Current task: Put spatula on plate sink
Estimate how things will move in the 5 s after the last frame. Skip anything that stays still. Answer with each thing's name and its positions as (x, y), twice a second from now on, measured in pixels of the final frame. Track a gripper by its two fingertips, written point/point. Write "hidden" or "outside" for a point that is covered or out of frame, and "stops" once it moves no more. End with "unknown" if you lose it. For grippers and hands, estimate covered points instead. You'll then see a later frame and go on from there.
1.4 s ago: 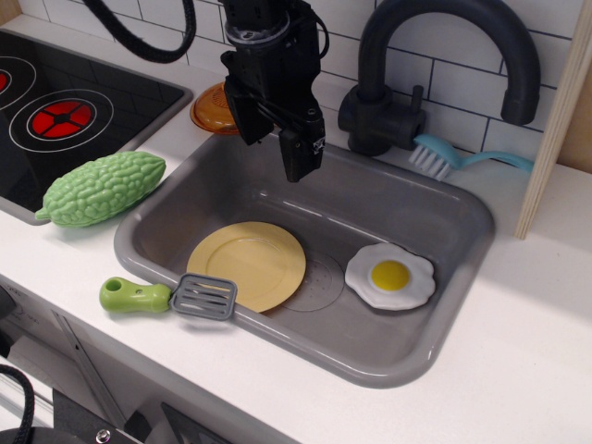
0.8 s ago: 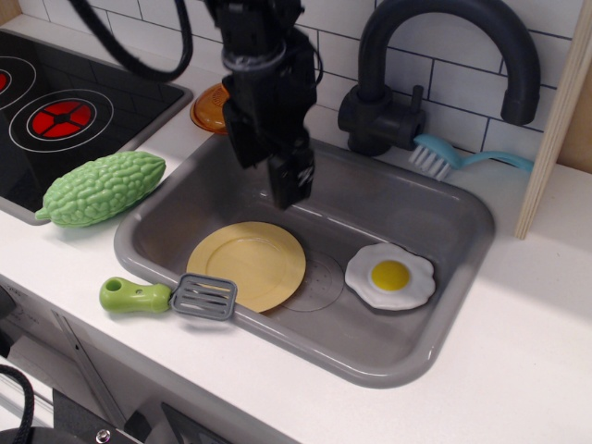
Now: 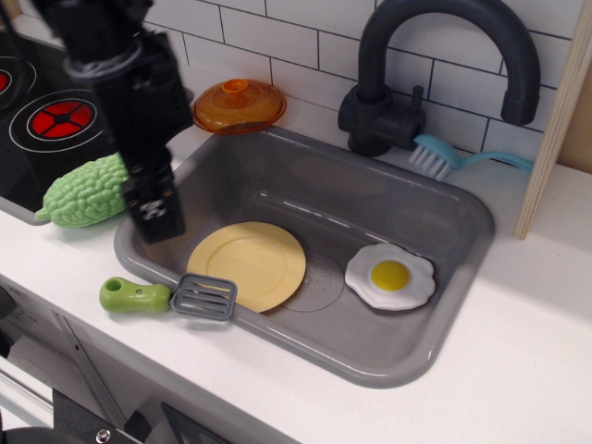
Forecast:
green-handled gray spatula: (168, 297) (168, 297) (168, 297) (167, 290) (165, 281) (225, 237) (249, 238) (247, 250) (248, 253) (253, 254) (256, 254)
black robot gripper: (139, 191)/(162, 239) (135, 253)/(148, 310) (140, 278)/(153, 340) (151, 285)/(162, 319) (155, 280)/(166, 302) (208, 239)/(225, 261) (231, 241)/(250, 262) (228, 254)/(249, 274) (222, 243)/(253, 272) (217, 227)/(262, 267) (214, 217)/(267, 264)

